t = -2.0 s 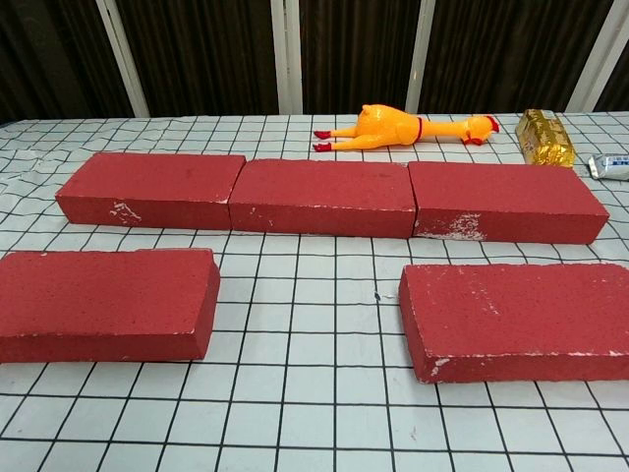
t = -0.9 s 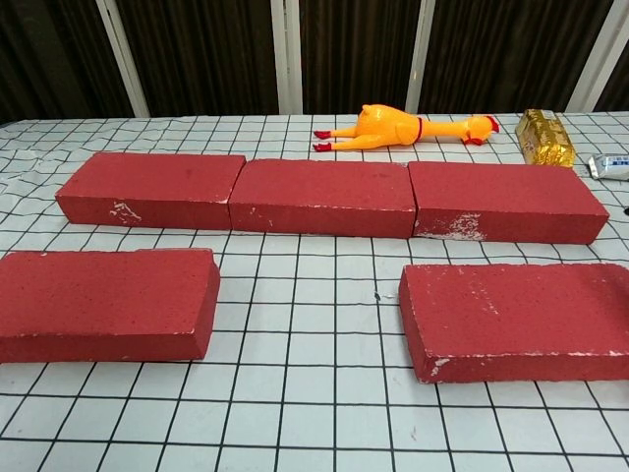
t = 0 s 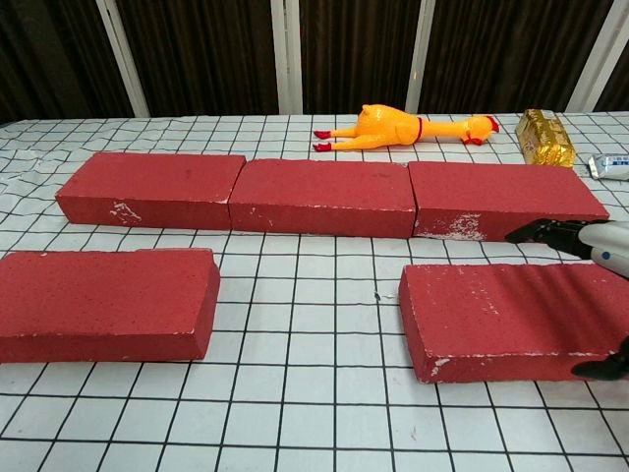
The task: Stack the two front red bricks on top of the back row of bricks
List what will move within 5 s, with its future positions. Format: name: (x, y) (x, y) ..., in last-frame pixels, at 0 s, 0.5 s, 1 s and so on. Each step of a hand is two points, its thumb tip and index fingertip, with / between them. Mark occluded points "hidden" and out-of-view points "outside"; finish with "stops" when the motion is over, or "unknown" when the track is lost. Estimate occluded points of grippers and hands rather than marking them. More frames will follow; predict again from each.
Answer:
chipped red brick: (535, 321) (535, 321) (534, 316) (536, 313) (538, 271) (519, 180) (439, 129) (413, 149) (406, 159) (407, 164) (408, 166)
right robot hand: (572, 371)/(505, 238) (538, 373)/(473, 249) (536, 363)/(470, 249) (540, 360)/(477, 253) (545, 319)/(484, 213) (514, 212)/(466, 130) (428, 155)/(398, 86) (403, 173)/(375, 109) (396, 183)/(368, 120) (397, 188)/(368, 126) (399, 189)/(369, 128)

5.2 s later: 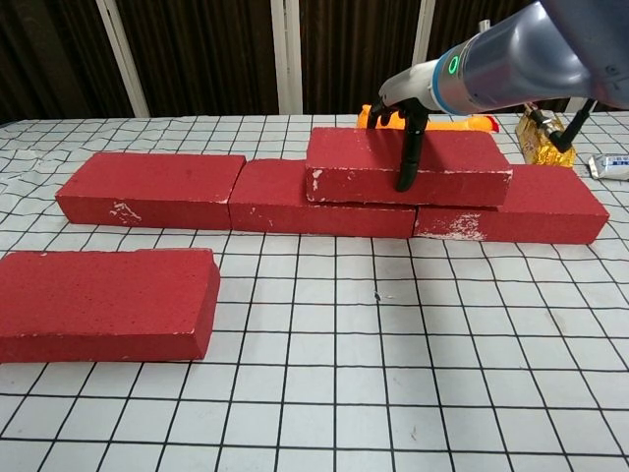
red brick: (90, 305) (90, 305) (90, 305) (90, 305) (90, 305) (90, 305) (90, 305) (90, 305) (92, 303) (106, 256) (127, 178)
right robot hand: (400, 190)/(370, 128) (398, 186)/(370, 122) (426, 168)/(391, 95) (523, 122)/(479, 32) outside outside outside outside outside outside outside
left robot hand: outside outside outside outside outside outside (16, 330)/(88, 219) (46, 349)/(121, 241) (58, 350)/(129, 248) (72, 299)/(141, 204) (95, 215)/(161, 129)

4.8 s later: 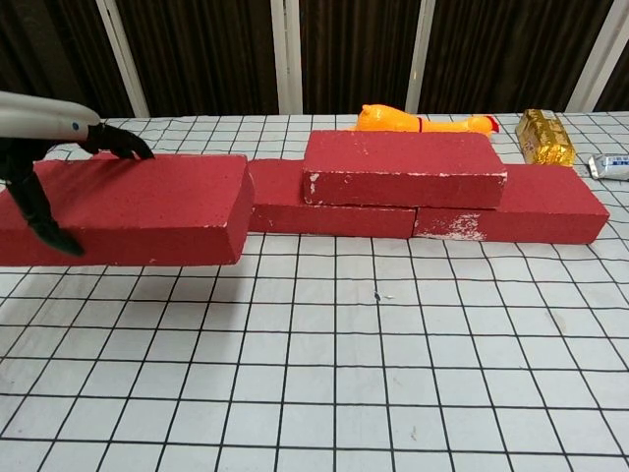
red brick: (118, 210) (136, 141) (165, 137) (184, 139) (193, 147) (202, 152) (208, 153) (211, 157) (215, 160) stops
left robot hand: (82, 253)/(153, 158) (110, 172)/(170, 96) (142, 165)/(188, 92) (160, 167)/(207, 97) (172, 174)/(217, 106) (182, 179)/(226, 113) (188, 180)/(232, 114) (192, 184)/(234, 119) (196, 187)/(237, 122) stops

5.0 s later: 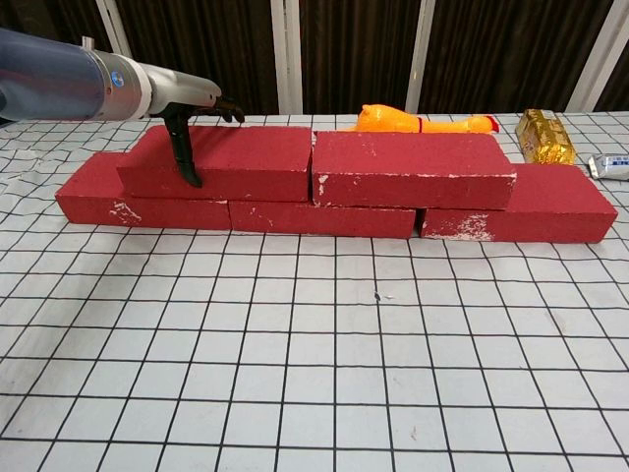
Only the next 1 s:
left robot hand: (200, 186)/(242, 121) (184, 157)/(230, 82) outside

